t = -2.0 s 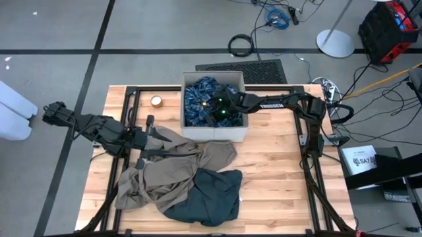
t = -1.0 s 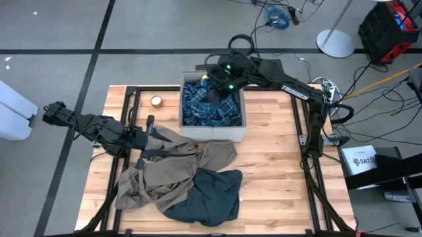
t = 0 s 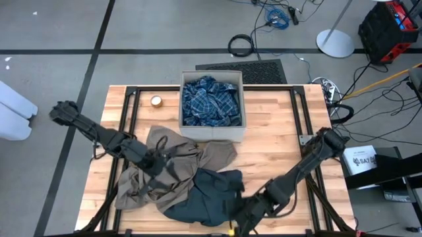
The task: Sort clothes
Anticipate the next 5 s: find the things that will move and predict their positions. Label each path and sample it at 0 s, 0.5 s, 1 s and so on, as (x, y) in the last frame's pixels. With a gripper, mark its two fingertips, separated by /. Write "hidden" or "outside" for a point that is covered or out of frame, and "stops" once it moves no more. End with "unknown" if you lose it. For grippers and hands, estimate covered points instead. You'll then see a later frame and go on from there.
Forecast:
taupe garment: (171, 169) (171, 168) (171, 168) (172, 167) (172, 166) (174, 165) (172, 164) (151, 156) (155, 165) (161, 175) (164, 180)
dark teal garment: (206, 196) (206, 196) (206, 196) (206, 195) (206, 195) (212, 198) (214, 200) stops
robot's left gripper: (182, 183)/(175, 192) (178, 174)/(177, 183) (173, 179)/(172, 188) (175, 166)/(175, 174) (184, 170)/(184, 170) (193, 163)/(193, 163) (162, 131)/(162, 131) (90, 105)/(90, 105) (106, 126)/(106, 126) (120, 171)/(120, 171) (123, 170)/(123, 170)
robot's right gripper: (222, 211)/(222, 211) (232, 205)/(232, 205) (236, 198)/(236, 198) (236, 198)/(236, 198) (236, 198)/(236, 198) (233, 204)/(233, 204) (232, 206)/(232, 206) (215, 184)/(215, 181) (196, 156)/(196, 139) (188, 152)/(187, 135) (180, 163)/(175, 150)

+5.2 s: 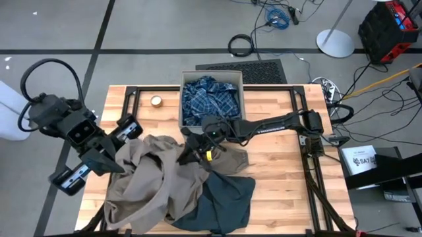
taupe garment: (164, 181) (171, 172) (174, 165) (181, 165) (179, 170) (178, 171) (178, 171) (178, 171) (179, 171) (180, 172) (177, 174)
robot's left gripper: (123, 169)/(123, 169) (147, 140)/(146, 141) (156, 119)/(155, 120) (166, 109)/(170, 118) (148, 115)/(151, 122) (159, 161)/(157, 169) (173, 177)/(178, 184) (178, 165)/(184, 171) (183, 160)/(188, 166) (188, 160)/(189, 161) (186, 180)/(186, 180)
robot's right gripper: (177, 163)/(176, 161) (210, 147)/(210, 147) (237, 142)/(237, 142) (236, 145)/(236, 145) (238, 146)/(238, 146) (241, 146)/(241, 146) (241, 146)/(241, 146) (245, 151)/(245, 151) (245, 151)/(245, 151) (247, 151)/(247, 151) (246, 148)/(246, 148)

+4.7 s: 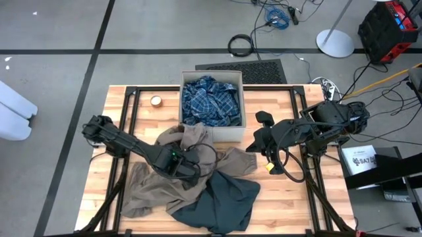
taupe garment: (181, 172) (175, 176) (164, 174) (166, 176) (166, 177) (174, 174) (183, 171) (189, 170) (196, 169) (203, 167) (206, 168)
dark teal garment: (219, 203) (219, 203) (219, 202) (219, 202) (219, 202) (223, 203) (228, 203) (226, 194) (225, 185) (224, 175) hidden
robot's left gripper: (188, 164)/(188, 165) (173, 190)/(173, 190) (128, 176)/(128, 176) (133, 179)/(133, 179) (131, 182)/(131, 182) (138, 187)/(138, 187) (143, 200)/(143, 200) (147, 102)/(147, 102) (114, 96)/(114, 96) (177, 183)/(177, 183) (195, 189)/(195, 189)
robot's right gripper: (247, 151)/(247, 151) (239, 155)/(239, 155) (211, 163)/(211, 163) (190, 164)/(190, 153) (181, 163)/(180, 145) (181, 156)/(181, 154) (206, 155)/(206, 155) (254, 84)/(254, 84) (242, 104)/(242, 104) (246, 183)/(246, 183) (259, 177)/(259, 177)

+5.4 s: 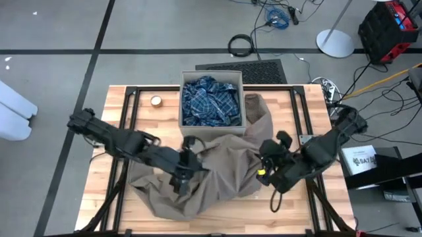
taupe garment: (209, 169) (208, 169) (207, 169) (207, 169) (207, 169) (207, 169) (207, 169) (208, 169) (207, 171) (203, 174) (196, 178)
robot's right gripper: (256, 155)/(256, 155) (246, 163)/(246, 163) (242, 165)/(243, 164) (254, 150)/(260, 146) (263, 122)/(273, 119) (255, 108)/(267, 106) (261, 121)/(269, 121) (264, 122)/(264, 122) (269, 128)/(269, 128) (260, 136)/(260, 136) (238, 166)/(238, 166)

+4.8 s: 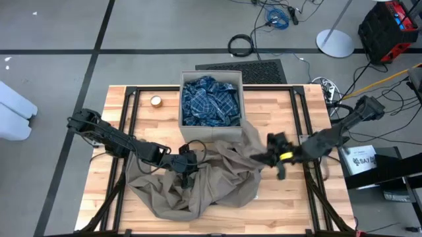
taupe garment: (200, 176) (193, 180) (191, 180) (191, 180) (191, 180) (191, 180) (191, 180) (194, 179) (202, 179) (209, 178) (213, 179)
robot's left gripper: (200, 169)/(200, 169) (203, 170)/(203, 171) (200, 175)/(200, 176) (185, 165)/(185, 172) (151, 167)/(151, 174) (148, 175)/(147, 183) (142, 182)/(142, 190) (146, 182)/(146, 184) (158, 186)/(158, 186) (176, 171)/(176, 171) (201, 158)/(201, 158)
robot's right gripper: (251, 156)/(251, 156) (220, 177)/(220, 177) (207, 178)/(207, 178) stops

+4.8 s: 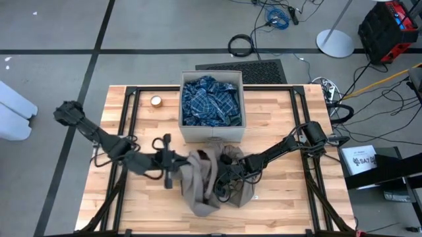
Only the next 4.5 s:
robot's left gripper: (191, 160)/(191, 160) (208, 166)/(208, 166) (209, 167)/(209, 167) (213, 165)/(213, 165) (220, 171)/(220, 171) (225, 170)/(225, 170) (226, 167)/(226, 167) stops
robot's right gripper: (210, 179)/(210, 179) (207, 180)/(208, 179) (210, 179)/(212, 171) (221, 187)/(221, 177) (225, 183)/(224, 173) (235, 171)/(235, 161) (241, 180)/(243, 170) (257, 169)/(261, 161) (266, 167)/(271, 160) (264, 167)/(270, 163)

